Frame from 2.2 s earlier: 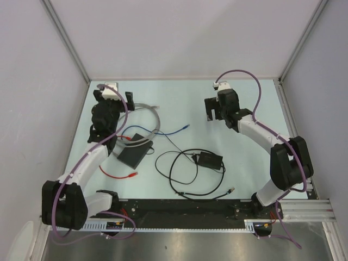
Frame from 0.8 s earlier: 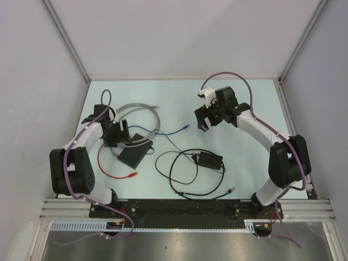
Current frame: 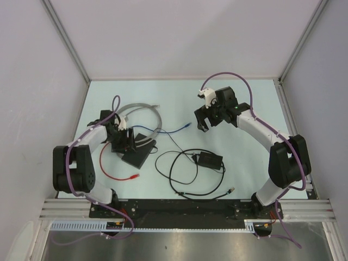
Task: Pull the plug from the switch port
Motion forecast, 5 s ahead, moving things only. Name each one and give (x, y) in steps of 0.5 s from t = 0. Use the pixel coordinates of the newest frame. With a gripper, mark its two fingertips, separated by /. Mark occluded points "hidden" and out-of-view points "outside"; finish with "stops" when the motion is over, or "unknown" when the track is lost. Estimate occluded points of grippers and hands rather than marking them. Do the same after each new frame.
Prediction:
black network switch: (139, 151) (155, 147) (163, 142) stops
short grey ethernet cable: (126, 123) (136, 123) (146, 119) stops
coiled grey ethernet cable: (137, 125) (148, 122) (158, 117) stops
red ethernet cable: (116, 160) (131, 160) (140, 153) stops
blue ethernet cable: (154, 130) (164, 125) (175, 121) stops
black power adapter with cord: (210, 160) (210, 160) (212, 159) (212, 159) (213, 155) (221, 140) (229, 129) stops
black ethernet cable: (200, 176) (200, 176) (200, 176) (200, 176) (201, 175) (213, 162) (222, 151) stops
robot's left gripper: (127, 152)/(137, 151) (145, 149)/(152, 148) (151, 144)/(161, 145) (149, 141)/(159, 142) (149, 134)/(159, 134) (149, 130)/(159, 131) (149, 130)/(159, 131) (146, 139)/(157, 140) (148, 142)/(156, 143) (153, 145)/(161, 146) (152, 142)/(161, 144)
robot's right gripper: (198, 127)/(211, 118) (198, 127)/(211, 118) (205, 151)/(210, 137) (203, 163)/(204, 148) (211, 162)/(213, 147) (225, 141)/(228, 126) (217, 139)/(219, 121) (188, 127)/(194, 117) (181, 132)/(186, 125) (182, 132)/(186, 126) (186, 132)/(189, 129)

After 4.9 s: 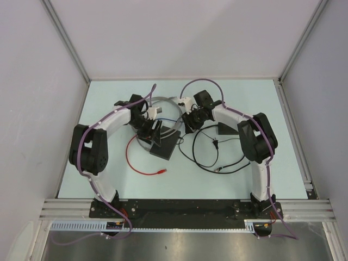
black power adapter with cord: (229, 129) (232, 129) (239, 129) (242, 129) stops
black ethernet cable: (222, 151) (226, 151) (234, 151) stops
robot's left gripper: (152, 143)/(161, 145) (155, 140)/(163, 142) (157, 137)/(165, 138) (161, 144)/(161, 144) (162, 146)/(162, 146) stops
robot's right gripper: (186, 133)/(189, 129) (192, 134)/(194, 132) (203, 136)/(206, 133) (184, 140)/(186, 137) (182, 140)/(184, 137) (180, 139)/(181, 137) stops

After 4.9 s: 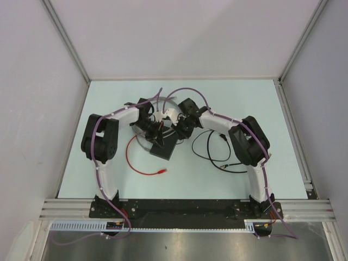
robot's left gripper: (164, 148)/(164, 148) (164, 148)/(164, 148) (165, 148)/(165, 148) (165, 148)/(165, 148) (165, 149)/(165, 149) (166, 137)/(166, 137) (159, 131)/(162, 132) (150, 144)/(154, 145) (152, 145)/(156, 146) (154, 146)/(158, 146) (156, 147)/(160, 148)
robot's right gripper: (180, 137)/(180, 137) (181, 140)/(181, 140) (182, 140)/(182, 140) (184, 139)/(184, 139) (190, 140)/(190, 140) (203, 135)/(203, 135) (217, 107)/(217, 107) (204, 112)/(212, 107) (188, 129)/(197, 120) (181, 135)/(190, 129) (174, 124)/(182, 121)

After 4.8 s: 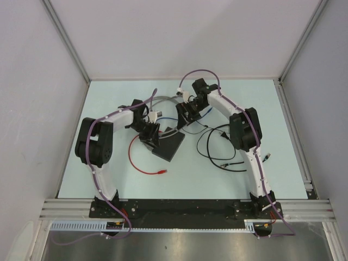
black network switch: (169, 144) (169, 144) (169, 144) (169, 144) (169, 144) (169, 144) (173, 145) (178, 145) stops
red ethernet cable: (144, 153) (144, 153) (144, 153) (144, 153) (144, 153) (145, 154) (149, 156) (155, 158) stops
robot's left gripper: (155, 147)/(159, 147) (156, 147)/(160, 148) (156, 147)/(160, 148) (149, 141)/(154, 142) (140, 144)/(146, 145) (147, 148)/(151, 147) (156, 151)/(159, 150) (163, 151)/(166, 150) (158, 142)/(162, 143) (161, 144)/(164, 145) (159, 145)/(163, 147)
robot's right gripper: (178, 129)/(186, 125) (175, 120)/(182, 118) (171, 108)/(178, 109) (179, 108)/(187, 105) (177, 135)/(185, 129) (182, 132)/(189, 125) (183, 130)/(190, 124) (189, 129)/(197, 123) (182, 139)/(182, 139) (183, 145)/(183, 145) (183, 146)/(183, 146)

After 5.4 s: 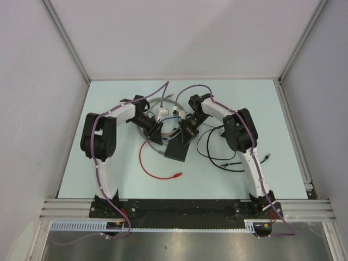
robot's left gripper: (161, 141)/(163, 144) (164, 144)/(165, 147) (163, 136)/(164, 139) (161, 148)/(162, 152) (164, 149)/(165, 152) (164, 153)/(164, 155) (164, 153)/(164, 154) (164, 153)/(164, 154) (163, 153)/(164, 154) (163, 153)/(164, 154) (157, 152)/(158, 152)

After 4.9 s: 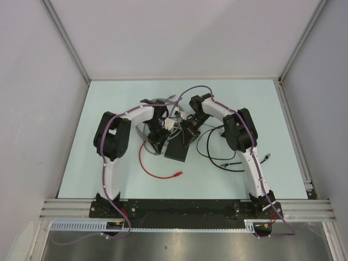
short grey ethernet cable: (154, 122) (153, 123) (153, 123) (153, 123) (153, 124) (157, 97) (131, 82) (113, 116) (110, 124) (112, 128) (112, 128)
robot's left gripper: (158, 152)/(159, 153) (150, 141)/(150, 141) (140, 121)/(145, 124) (146, 115)/(151, 118) (153, 116)/(153, 116) (153, 85)/(153, 85) (124, 74)/(124, 74) (103, 109)/(103, 109) (126, 110)/(131, 111) (155, 146)/(155, 146) (169, 155)/(169, 155)
robot's right gripper: (184, 147)/(184, 147) (183, 147)/(183, 147) (183, 148)/(183, 148) (182, 148)/(182, 148) (183, 147)/(183, 147) (183, 147)/(183, 146) (183, 146)/(183, 146) (183, 146)/(183, 146) (185, 141)/(185, 141) (199, 142)/(199, 142) (197, 140)/(197, 140)

